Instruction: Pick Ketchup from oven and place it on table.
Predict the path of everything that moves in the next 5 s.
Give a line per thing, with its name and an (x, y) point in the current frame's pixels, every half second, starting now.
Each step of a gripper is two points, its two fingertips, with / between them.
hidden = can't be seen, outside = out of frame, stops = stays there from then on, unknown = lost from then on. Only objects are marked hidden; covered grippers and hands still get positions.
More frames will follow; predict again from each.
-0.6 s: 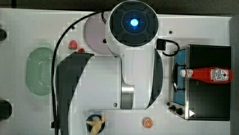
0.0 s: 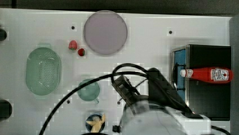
red ketchup bottle: (208, 75) (208, 75) (208, 75) (208, 75) (208, 75) (208, 74) (209, 72) (210, 68) (212, 63) hidden hidden
gripper: (147, 111)/(126, 85) (178, 98)/(166, 72) (209, 92)/(204, 69) (224, 92)/(221, 69) (219, 84)/(219, 64) (213, 86)/(214, 68) (216, 82)/(218, 69) (217, 86)/(218, 73) (226, 75)/(224, 59) (197, 63)/(192, 45) (135, 58)/(124, 45)

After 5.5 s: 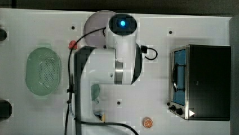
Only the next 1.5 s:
gripper: (122, 69)/(113, 59) (129, 79)/(121, 69) (131, 79)/(122, 67) (130, 81)/(121, 67)

